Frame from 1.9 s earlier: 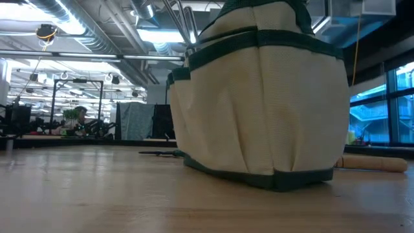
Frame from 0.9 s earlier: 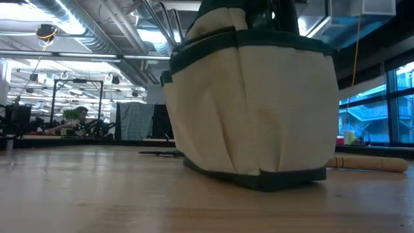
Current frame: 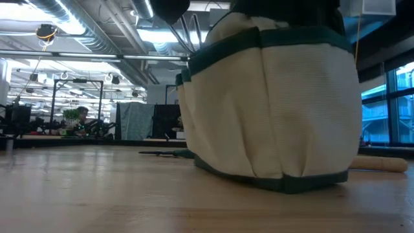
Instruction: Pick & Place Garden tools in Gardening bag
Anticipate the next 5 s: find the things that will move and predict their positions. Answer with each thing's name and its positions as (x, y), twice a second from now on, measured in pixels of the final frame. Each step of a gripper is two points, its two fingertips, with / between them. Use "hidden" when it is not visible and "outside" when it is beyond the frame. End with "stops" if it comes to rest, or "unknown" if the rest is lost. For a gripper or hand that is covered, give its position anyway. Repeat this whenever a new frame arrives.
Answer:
canvas gardening bag with green trim: (270, 97) (277, 96) (279, 96) (279, 96) (282, 96) (280, 96) (266, 94) (247, 91) (236, 91) (225, 91) (215, 90)

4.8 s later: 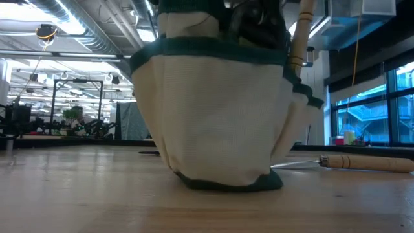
canvas gardening bag with green trim: (219, 91) (210, 90) (202, 89) (199, 89) (199, 89) (197, 88) (189, 88) stops
right gripper: outside outside outside outside outside (230, 10)/(243, 6) (214, 20)/(227, 17) (207, 23)/(220, 19) (201, 19)/(213, 16) (213, 21)/(224, 18) (219, 23)/(229, 19)

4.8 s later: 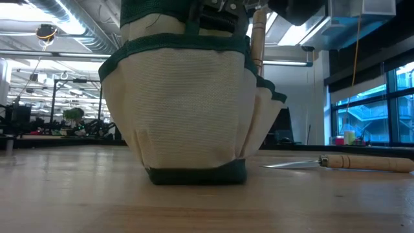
canvas gardening bag with green trim: (190, 87) (190, 87) (190, 87) (190, 87) (190, 87) (189, 87) (186, 87) (191, 88) (195, 88) (199, 88) (211, 88)
left gripper: outside outside outside outside outside outside (133, 16)/(158, 16) (140, 19)/(161, 18) (147, 21)/(163, 20) (154, 23)/(165, 22) (173, 18)/(183, 17)
right gripper: (220, 23)/(230, 19) (219, 23)/(228, 19) (217, 23)/(227, 19) (219, 22)/(228, 19) (226, 19)/(236, 16) (225, 19)/(234, 16) (223, 19)/(233, 16) (229, 20)/(238, 17) (234, 22)/(244, 18) (239, 23)/(249, 19) (248, 19)/(258, 17)

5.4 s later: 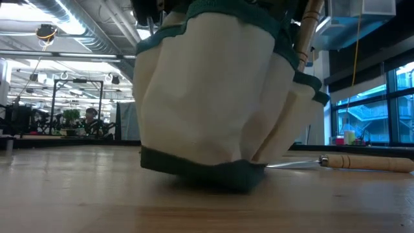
canvas gardening bag with green trim: (221, 87) (243, 81) (246, 91) (245, 92) (243, 93) (232, 95) (219, 95) stops
left gripper: (188, 14)/(197, 13) (213, 14)/(222, 14) (213, 16)/(222, 17) (217, 19)/(225, 20) (220, 23)/(228, 23) (210, 27)/(218, 26) (181, 39)/(189, 36) (171, 39)/(181, 37) outside outside (178, 23)/(204, 23)

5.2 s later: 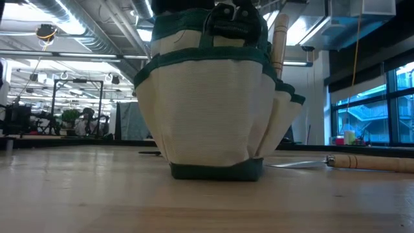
left gripper: (178, 23)/(204, 23) (197, 13)/(223, 13) (197, 26)/(226, 24) (191, 42)/(218, 37) (185, 55)/(210, 49) (186, 56)/(212, 50) (187, 57)/(213, 51) (188, 58)/(213, 52) (188, 58)/(213, 52) (183, 64)/(209, 57) (162, 94)/(188, 84)
right gripper: outside (318, 31)/(328, 12) (324, 56)/(331, 38) (312, 69)/(315, 52) (304, 75)/(303, 60) (325, 72)/(321, 57) (346, 69)/(338, 53) (362, 66)/(353, 50) stops

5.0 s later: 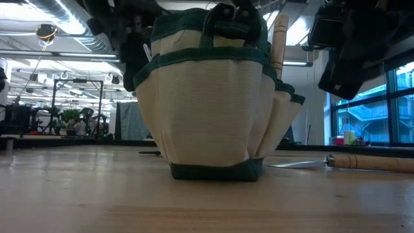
left gripper: (162, 94)/(188, 84) (157, 122)/(181, 113) (157, 138)/(179, 131) (160, 150)/(181, 145) (163, 155)/(178, 152) (170, 150)/(178, 147) (184, 129)/(193, 127) (165, 125)/(179, 121) (104, 125)/(120, 121) (72, 144)/(77, 139) (114, 100)/(119, 83)
right gripper: (364, 66)/(353, 50) (358, 67)/(349, 52) (356, 68)/(348, 53) (315, 83)/(316, 72) (278, 100)/(284, 90) (262, 107)/(270, 97) (252, 107)/(262, 97) (246, 101)/(253, 95) (233, 59)/(239, 54) (220, 37)/(227, 33) (223, 42)/(230, 39)

